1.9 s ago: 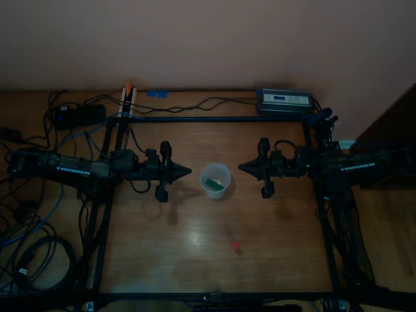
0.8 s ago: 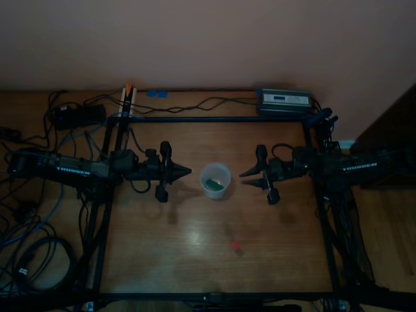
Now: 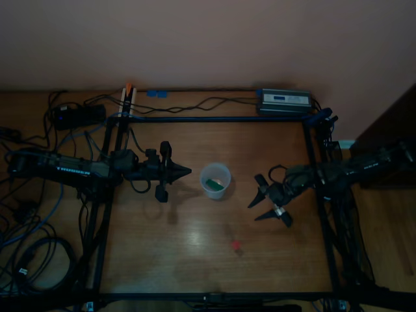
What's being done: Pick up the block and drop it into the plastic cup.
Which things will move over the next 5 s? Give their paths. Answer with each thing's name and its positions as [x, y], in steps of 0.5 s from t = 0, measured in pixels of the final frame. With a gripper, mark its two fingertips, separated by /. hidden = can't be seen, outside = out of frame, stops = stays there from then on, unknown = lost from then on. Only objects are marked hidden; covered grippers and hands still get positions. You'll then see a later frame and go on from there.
red block: [236, 245] [236, 245] [236, 245] [236, 245] [236, 245] [236, 245] [237, 244] [237, 244] [235, 241] [239, 203] [235, 160]
robot's right gripper: [252, 219]/[246, 209] [255, 227]/[248, 213] [245, 239]/[238, 226] [244, 246]/[237, 233] [242, 248]/[235, 235] [237, 252]/[230, 239] [233, 254]/[226, 241] [232, 254]/[226, 242] [231, 251]/[228, 246] [236, 211]/[235, 206] [231, 158]/[231, 152]

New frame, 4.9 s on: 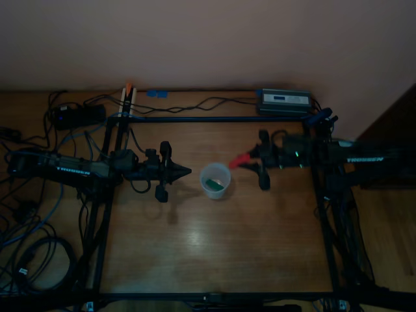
red block: [239, 161] [219, 156] [219, 160] [218, 166] [216, 178] stops
robot's right gripper: [235, 164]/[235, 158] [214, 159]/[214, 154] [214, 162]/[214, 158] [213, 170]/[213, 166] [212, 173]/[211, 158] [223, 160]/[222, 153] [244, 173]/[244, 171] [255, 179]/[255, 176] stops

